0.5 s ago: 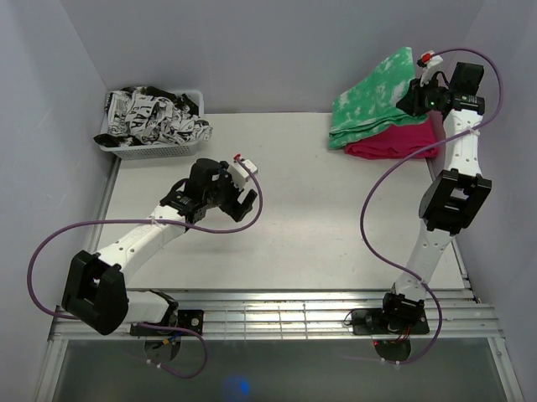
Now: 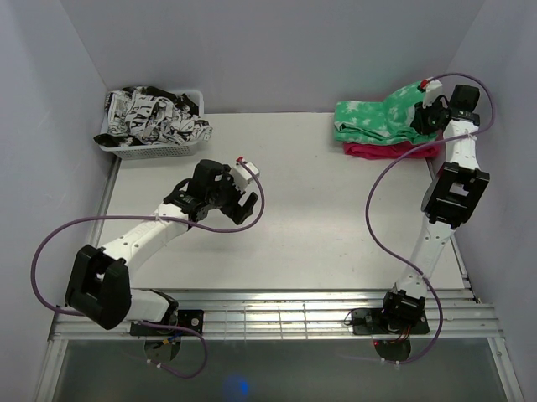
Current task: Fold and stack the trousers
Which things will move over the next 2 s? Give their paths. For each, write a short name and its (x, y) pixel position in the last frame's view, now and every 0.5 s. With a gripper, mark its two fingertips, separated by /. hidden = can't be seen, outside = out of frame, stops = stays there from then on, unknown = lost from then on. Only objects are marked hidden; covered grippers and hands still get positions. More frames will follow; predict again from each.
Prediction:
robot's left gripper: (235, 193)/(252, 212) (235, 196)/(252, 214) (231, 194)/(249, 210) (219, 170)/(238, 175) (215, 202)/(234, 207)
robot's right gripper: (413, 126)/(415, 125) (416, 130)/(436, 121) (422, 109)/(447, 97) (369, 126)/(389, 117) (348, 199)/(365, 193)

